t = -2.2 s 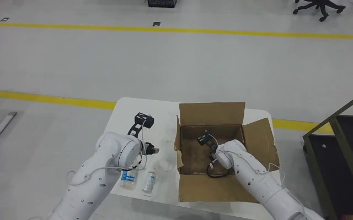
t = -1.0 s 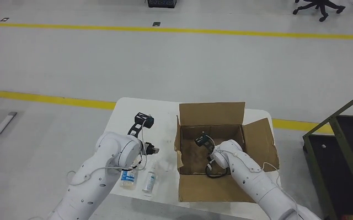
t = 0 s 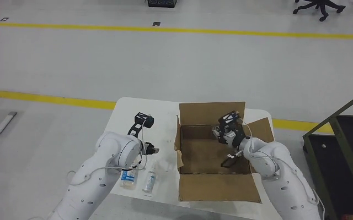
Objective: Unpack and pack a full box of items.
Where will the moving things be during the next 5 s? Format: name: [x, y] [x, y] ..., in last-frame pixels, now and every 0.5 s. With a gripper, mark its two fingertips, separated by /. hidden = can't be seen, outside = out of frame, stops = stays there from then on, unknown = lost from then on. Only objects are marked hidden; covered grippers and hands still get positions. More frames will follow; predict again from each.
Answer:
round metal flange: [216, 131] [225, 130] [234, 121] [254, 114] [254, 116] [284, 112] [282, 133] [281, 154] [274, 173] [263, 185] [261, 190]
robot's right gripper: [213, 132]/[218, 129] [222, 129]/[227, 127] [227, 121]/[232, 119] [255, 112]/[257, 111] [255, 113]/[257, 112] [285, 109]/[289, 110] [297, 127]/[301, 128] [290, 150]/[294, 151] [270, 173]/[275, 173] [262, 185]/[267, 185] [260, 189]/[265, 188]

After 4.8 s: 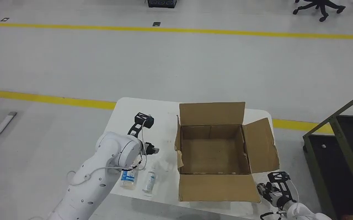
robot's left gripper: [131, 139]/[160, 152] [131, 139]/[160, 152] [131, 139]/[160, 152] [131, 139]/[160, 152] [131, 139]/[160, 152] [131, 139]/[160, 152] [122, 160]/[146, 177] [122, 161]/[146, 177] [118, 162]/[143, 174] [114, 168]/[138, 177] [117, 168]/[136, 177]
robot's right gripper: [260, 187]/[265, 187] [259, 190]/[265, 189] [255, 187]/[273, 185] [303, 151]/[303, 151] [296, 120]/[296, 120] [275, 114]/[275, 114] stops

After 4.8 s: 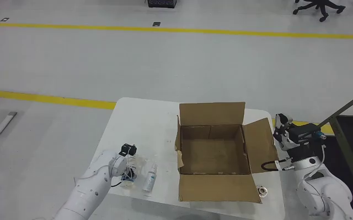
cardboard box: [220, 151] [220, 151] [220, 151] [220, 151] [218, 151] [213, 150] [213, 146] [213, 141] [214, 141] [211, 143] [210, 144]
clear water bottle with blue label: [130, 170] [132, 164] [135, 159] [141, 157] [141, 156] [141, 156] [144, 153] [157, 140] [169, 138] [181, 137] [192, 135]
robot's left gripper: [115, 169]/[137, 178] [122, 169]/[134, 174] [126, 160]/[138, 166] [134, 157]/[146, 163] [133, 154]/[145, 162] [133, 154]/[145, 162] [134, 151]/[146, 158] [151, 140]/[163, 147] [165, 139]/[176, 148] [171, 138]/[182, 147] [190, 137]/[200, 144]
robot's right gripper: [275, 114]/[275, 114] [275, 114]/[275, 114] [292, 107]/[296, 106] [278, 138]/[309, 134] [255, 149]/[277, 147] [251, 148]/[260, 150] [259, 142]/[259, 142] [257, 139]/[257, 139] [258, 141]/[258, 141] [255, 144]/[255, 144] [253, 146]/[253, 146]

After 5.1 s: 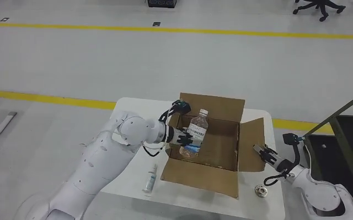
cardboard box: [210, 144] [207, 149] [209, 152] [209, 152] [208, 151] [206, 151] [205, 151] [204, 151] [203, 150] [205, 148] [210, 146]
clear water bottle with blue label: [195, 135] [193, 134] [184, 137] [186, 139] [189, 143] [188, 145] [187, 147] [185, 151] [183, 153] [183, 152] [184, 150]
robot's left gripper: [190, 136]/[201, 143] [187, 136]/[199, 141] [179, 141]/[192, 144] [179, 141]/[192, 144] [183, 151]/[196, 151] [181, 149]/[194, 150] [182, 150]/[195, 151] [180, 157]/[193, 158] [179, 159]/[192, 160] [171, 155]/[198, 155] [177, 146]/[205, 147]

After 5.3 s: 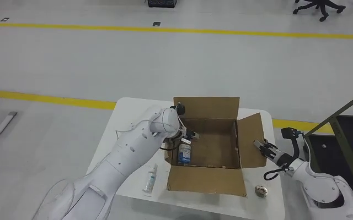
robot's left gripper: [172, 138]/[200, 137] [157, 133]/[188, 135] [144, 134]/[173, 132] [144, 135]/[173, 132] [132, 138]/[162, 139] [121, 141]/[151, 149] [125, 144]/[155, 152] [129, 166]/[156, 177] [129, 165]/[155, 176] [135, 171]/[161, 183] [137, 176]/[163, 187]
robot's right gripper: [253, 141]/[253, 141] [250, 140]/[260, 141] [266, 127]/[289, 128] [278, 112]/[295, 109] [280, 114]/[280, 114] [276, 113]/[277, 113] [275, 114]/[276, 114] [274, 116]/[274, 116] [274, 117]/[274, 117] [274, 118]/[275, 118] [277, 119]/[277, 119]

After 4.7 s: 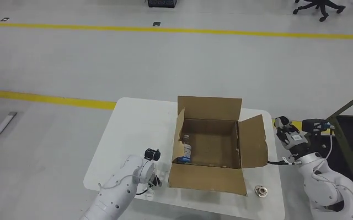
cardboard box: [213, 145] [213, 145] [213, 145] [213, 145] [213, 145] [213, 145] [213, 145] [212, 145] [208, 146] [205, 147] [204, 148]
clear water bottle with blue label: [186, 150] [186, 150] [186, 150] [186, 150] [186, 150] [186, 150] [186, 150] [185, 150] [183, 151] [180, 152] [178, 152]
small white spray bottle: [150, 180] [150, 180] [150, 180] [151, 180] [150, 178] [147, 168] [144, 157] [142, 151] [142, 142] [159, 134] [169, 130]
robot's left gripper: [137, 175]/[163, 186] [137, 178]/[162, 187] [139, 180]/[159, 187] [140, 181]/[157, 187] [145, 182]/[152, 184] [142, 172]/[150, 174] [139, 163]/[147, 164] [138, 159]/[147, 160] [135, 143]/[143, 144] [162, 136]/[171, 139] [164, 138]/[172, 142]
robot's right gripper: [275, 118]/[275, 118] [277, 119]/[277, 119] [278, 120]/[278, 120] [279, 121]/[279, 121] [280, 120]/[280, 120] [270, 127]/[281, 127] [257, 137]/[264, 138] [254, 140]/[254, 140] [250, 139]/[250, 139] [244, 140]/[244, 140] [243, 142]/[243, 142]

